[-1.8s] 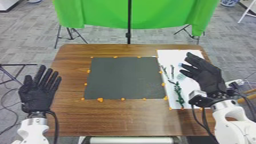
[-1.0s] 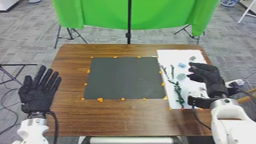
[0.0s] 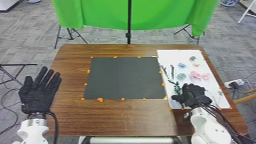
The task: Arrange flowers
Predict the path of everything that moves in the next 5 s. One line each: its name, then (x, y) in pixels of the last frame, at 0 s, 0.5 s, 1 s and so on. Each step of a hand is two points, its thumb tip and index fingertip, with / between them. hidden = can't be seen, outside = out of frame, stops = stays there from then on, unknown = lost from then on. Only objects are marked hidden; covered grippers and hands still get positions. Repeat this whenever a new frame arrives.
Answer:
leafy green sprig: (179, 94) (181, 96) (176, 91) (150, 83) (118, 83) (103, 85) (99, 87) (101, 87) (102, 87) stops
left hand: (28, 77)/(45, 68) (28, 77)/(44, 68) (22, 79)/(39, 70) (18, 81)/(36, 72) (29, 77)/(46, 69) (36, 72)/(52, 64) (34, 71)/(50, 63) (34, 73)/(50, 65) (34, 74)/(50, 66) (33, 76)/(49, 68) (30, 79)/(47, 70)
right hand: (172, 97)/(183, 90) (178, 98)/(184, 93) (175, 92)/(179, 89) (147, 83)/(151, 80) (115, 84)/(118, 81) (103, 86)/(107, 82) (103, 87)/(107, 85) (101, 90)/(105, 86) (99, 93)/(103, 88) (99, 94)/(102, 87) (103, 86)/(106, 79)

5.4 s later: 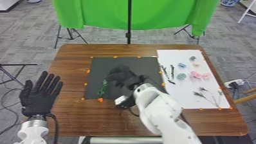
thin three-branched stem with buds: (209, 96) (209, 96) (209, 96) (207, 94) (181, 85) (142, 74) (125, 85) (124, 86) (122, 87) stops
left hand: (28, 81)/(45, 72) (23, 83)/(40, 73) (22, 83)/(39, 73) (23, 83)/(40, 74) (26, 82)/(43, 73) (30, 80)/(47, 71) (41, 77)/(56, 68) (40, 78)/(53, 70) (41, 79)/(54, 71) (43, 80)/(56, 72) (41, 82)/(54, 74)
right hand: (107, 79)/(110, 73) (174, 79)/(182, 73) (204, 90)/(212, 85) (204, 92)/(210, 88) (182, 83)/(186, 79) (144, 72)/(147, 68) (124, 80)/(128, 77) (126, 79)/(131, 74) (124, 87)/(129, 81) (120, 98)/(125, 92) (147, 78)/(154, 72)

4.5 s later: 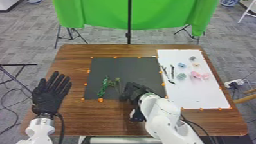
dark green forked sprig: (168, 74) hidden hidden hidden hidden hidden (139, 88) stops
left hand: (43, 80)/(56, 72) (41, 82)/(54, 74) (41, 83)/(55, 75) (45, 82)/(59, 75) (48, 82)/(62, 75) (47, 82)/(61, 76) (46, 82)/(61, 76) (46, 83)/(60, 77) (46, 84)/(60, 77) (44, 83)/(58, 76) (43, 81)/(57, 74)
right hand: (120, 98)/(125, 92) (147, 78)/(154, 72) (159, 71)/(165, 65) (160, 72)/(165, 67) (162, 74)/(166, 70) (149, 79)/(153, 74) (136, 83)/(140, 78) (137, 81)/(142, 75) (138, 79)/(144, 73) (163, 75)/(169, 67) (177, 78)/(181, 72)

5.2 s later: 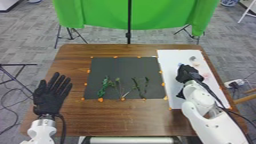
left hand: (43, 80)/(57, 73) (35, 81)/(49, 73) (37, 78)/(51, 71) (37, 76)/(52, 68) (36, 77)/(51, 69) (35, 78)/(50, 70) (34, 80)/(49, 72) (33, 82)/(48, 73) (33, 82)/(48, 74) (35, 82)/(50, 73) (39, 78)/(53, 70)
right hand: (177, 79)/(180, 75) (147, 70)/(148, 65) (94, 71)/(92, 66) (92, 81)/(88, 73) (101, 76)/(96, 67) (110, 72)/(105, 60) (154, 74)/(154, 65) (189, 75)/(194, 69) (182, 71)/(185, 67) (139, 61)/(140, 57) (116, 67)/(114, 62)

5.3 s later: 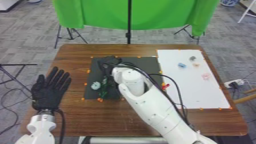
small pink flower: (206, 76) (206, 76) (206, 76) (206, 76) (206, 76) hidden hidden (115, 75) (115, 78) (115, 81) (117, 84)
left hand: (41, 75)/(56, 68) (42, 74)/(56, 67) (40, 76)/(55, 69) (35, 81)/(50, 73) (33, 82)/(48, 74) (36, 82)/(50, 74) (38, 82)/(52, 74) (40, 81)/(54, 73) (41, 79)/(55, 72) stops
right hand: (103, 71)/(99, 65) (103, 71)/(99, 64) (111, 66)/(109, 58) (166, 64)/(169, 56) (201, 75)/(205, 69) (188, 79)/(191, 74) (154, 77)/(154, 71) (120, 75)/(118, 69) (113, 77)/(110, 70) (112, 80)/(109, 73) (113, 83)/(110, 77)

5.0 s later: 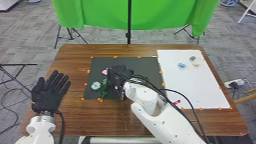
light blue flower: (182, 65) (182, 65) hidden hidden hidden hidden (136, 74) (126, 88) stops
left hand: (42, 78)/(56, 71) (39, 79)/(54, 72) (38, 82)/(52, 75) (38, 83)/(52, 75) (37, 84)/(51, 76) (37, 84)/(52, 76) (39, 83)/(53, 76) (40, 82)/(54, 75) (40, 83)/(54, 76) (37, 84)/(51, 77) (40, 85)/(55, 78)
right hand: (113, 83)/(110, 77) (118, 72)/(119, 63) (164, 65)/(168, 58) (173, 69)/(177, 63) (177, 69)/(180, 64) (159, 63)/(160, 58) (136, 74)/(136, 69) (126, 87)/(125, 81) (134, 79)/(133, 72) (196, 66)/(199, 58) (191, 68)/(192, 59)

